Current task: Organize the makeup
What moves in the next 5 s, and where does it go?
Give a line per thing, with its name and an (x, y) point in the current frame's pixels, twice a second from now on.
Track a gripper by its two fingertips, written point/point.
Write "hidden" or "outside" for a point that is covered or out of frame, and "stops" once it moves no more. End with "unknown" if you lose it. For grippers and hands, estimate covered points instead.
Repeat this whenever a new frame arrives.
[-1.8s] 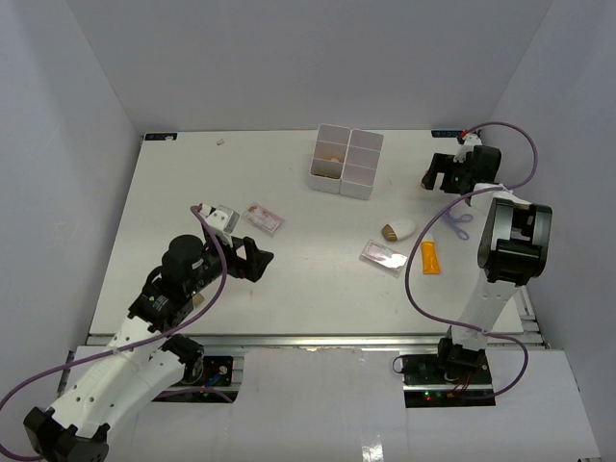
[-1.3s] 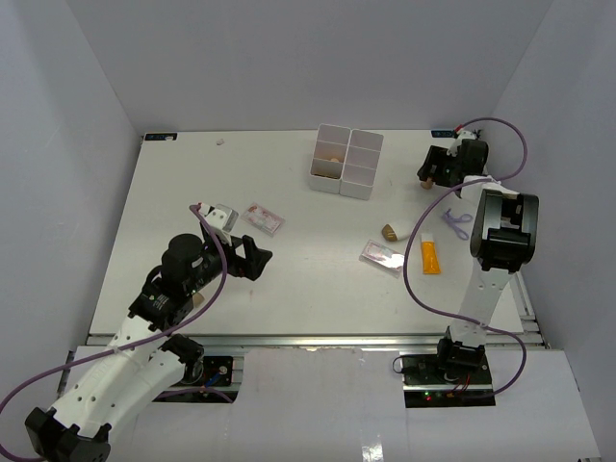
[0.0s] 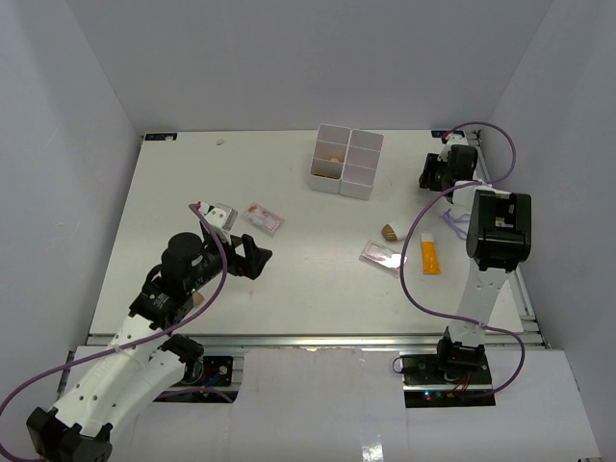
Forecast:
small beige foundation bottle with dark cap: hidden hidden (421, 163) hidden hidden hidden hidden hidden hidden (361, 180) (361, 180)
robot's left gripper: (244, 239)/(271, 251) (244, 239)/(271, 251) (244, 238)/(271, 250) (244, 238)/(270, 250) (244, 240)/(271, 252) (244, 240)/(271, 252) (244, 240)/(271, 252) (244, 240)/(271, 252) (240, 247)/(267, 249) (197, 281)/(219, 257) (182, 297)/(202, 274)
robot's right gripper: (421, 179)/(434, 181) (423, 179)/(433, 180) (419, 172)/(430, 168) (381, 173)/(389, 164) (358, 178)/(365, 168) (360, 179)/(366, 170) (358, 180)/(366, 170) (355, 186)/(369, 168) (360, 232)/(367, 209) (368, 255)/(373, 234) (374, 253)/(381, 234)

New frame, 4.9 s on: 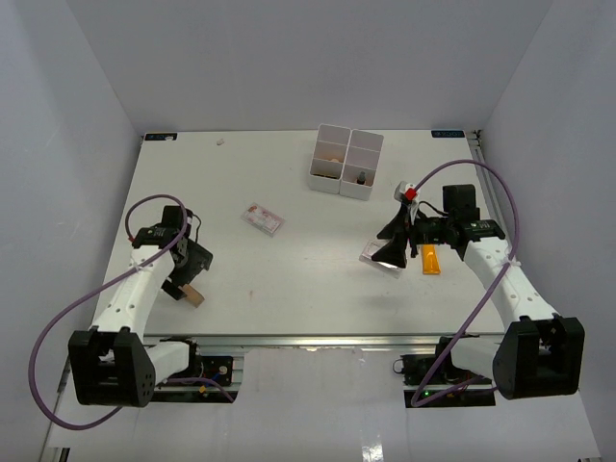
tan foundation bottle with black cap: (190, 293) (190, 293) (198, 284) (215, 265) (284, 242) (342, 245) (360, 245) (363, 243) (362, 242) (360, 239) (358, 225)
robot's left gripper: (185, 294)/(205, 270) (185, 305)/(200, 289) (186, 306)/(198, 291) (199, 289)/(207, 280) (293, 244)/(300, 245) (343, 252)/(345, 259) (360, 252)/(362, 260) (364, 248)/(366, 256) (362, 246)/(364, 254) (358, 242)/(361, 250) (347, 233)/(354, 253)
robot's right gripper: (371, 256)/(377, 236) (376, 252)/(383, 233) (377, 251)/(384, 232) (378, 252)/(385, 233) (377, 247)/(380, 229) (368, 240)/(363, 219) (356, 242)/(354, 220) (353, 242)/(351, 224) (352, 242)/(352, 223) (352, 238)/(351, 230) (351, 229)/(350, 220)

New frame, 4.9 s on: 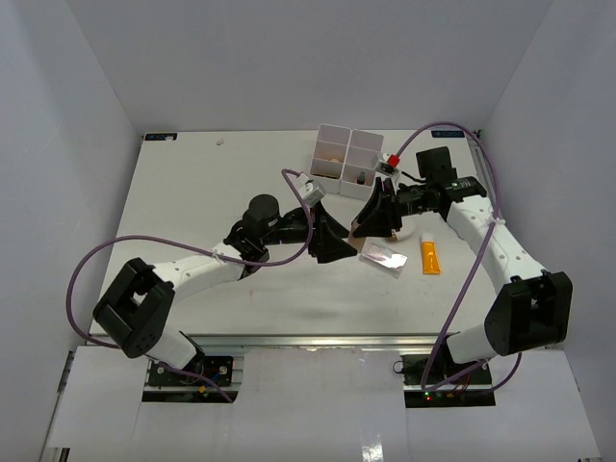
tan foundation bottle with black cap: (359, 233) (355, 204) (354, 179) (353, 170) stops
robot's left gripper: (351, 235)/(357, 252) (312, 218)/(328, 240) (264, 238)/(289, 255) (261, 237)/(287, 254) (261, 237)/(287, 254) (265, 243)/(290, 256) (259, 246)/(284, 240) (250, 235)/(276, 217) (264, 233)/(290, 227) (279, 229)/(300, 237) (282, 225)/(300, 237)
robot's right gripper: (352, 233)/(351, 224) (347, 196)/(349, 188) (344, 166)/(348, 159) (345, 170)/(350, 163) (346, 177)/(358, 160) (365, 177)/(379, 153) (379, 259)/(389, 233) (390, 251)/(407, 229) (407, 237)/(430, 227) (417, 241)/(445, 237) (422, 250)/(443, 247)

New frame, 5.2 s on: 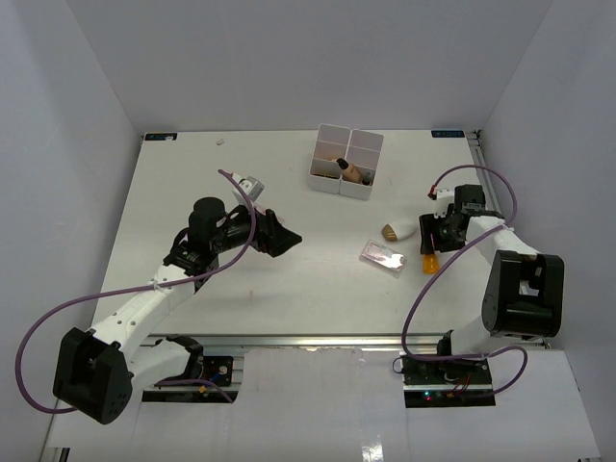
orange tube with white cap: (429, 254) (429, 254) (429, 252) (416, 240) (400, 247) (398, 249) (397, 252) (385, 248) (365, 210) (360, 163) (355, 140)
robot's left gripper: (282, 225)/(300, 237) (286, 227)/(303, 240) (296, 236)/(309, 247) (330, 243)/(345, 249) (372, 227)/(392, 231) (385, 228)/(402, 231) (399, 233)/(404, 234) (390, 239)/(395, 240) (362, 181)/(367, 182) (360, 132)/(366, 133) (352, 124)/(357, 125)
robot's right gripper: (422, 252)/(440, 249) (421, 253)/(435, 251) (423, 252)/(432, 251) (410, 237)/(415, 235) (394, 244)/(396, 241) (394, 246)/(396, 243) (394, 248)/(397, 244) (389, 254)/(404, 233) (397, 255)/(413, 230) (400, 254)/(417, 231) (401, 253)/(419, 231)

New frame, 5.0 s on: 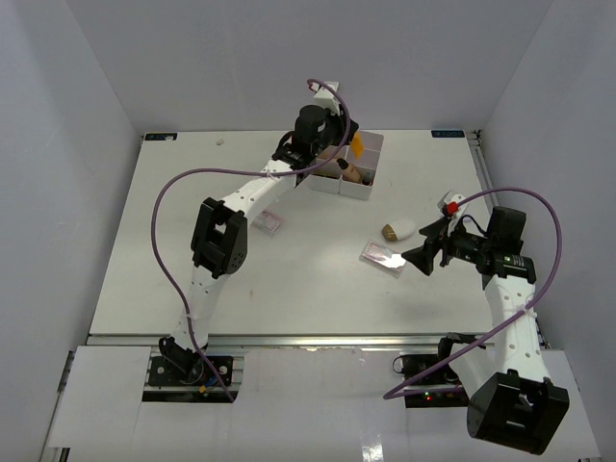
orange tube with white cap: (355, 141) (359, 139) (360, 139) (359, 149) (357, 153) (355, 158) stops
robot's left gripper: (352, 124)/(358, 125) (356, 122)/(361, 123) (358, 123)/(363, 124) (356, 133)/(361, 135) (354, 135)/(358, 136) (349, 136)/(355, 138) (340, 131)/(360, 135) (277, 150)/(304, 155) (241, 221)/(267, 229) stops
robot's right gripper: (401, 253)/(419, 231) (403, 251)/(421, 229) (404, 250)/(422, 229) (404, 250)/(422, 229) (404, 250)/(423, 229) (405, 250)/(423, 229) (405, 251)/(423, 231) (392, 261)/(404, 237) (363, 222)/(384, 202) (399, 211)/(425, 201) (404, 229)/(405, 202)

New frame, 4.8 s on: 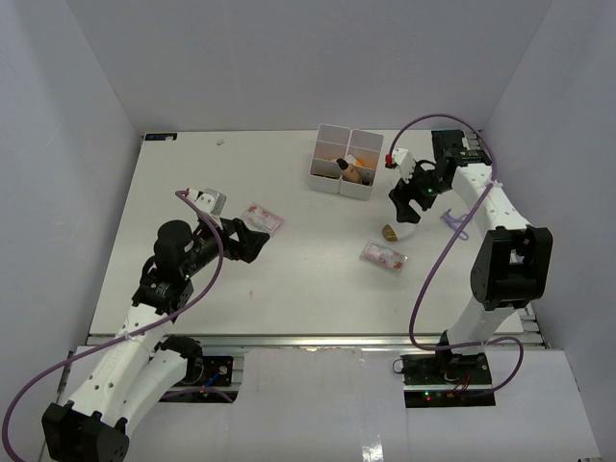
white oval bottle with gold cap: (398, 230) (398, 230) (398, 230) (398, 230) (398, 230) (397, 226) (388, 195) (373, 146) (367, 139) stops
robot's right gripper: (397, 220)/(409, 199) (410, 233)/(401, 206) (402, 243)/(389, 219) (399, 241)/(387, 217) (400, 245)/(388, 220) (398, 242)/(391, 225) (380, 204)/(386, 185) (359, 146)/(377, 135) (346, 140)/(366, 137) (354, 133)/(375, 131) (356, 135)/(377, 135)

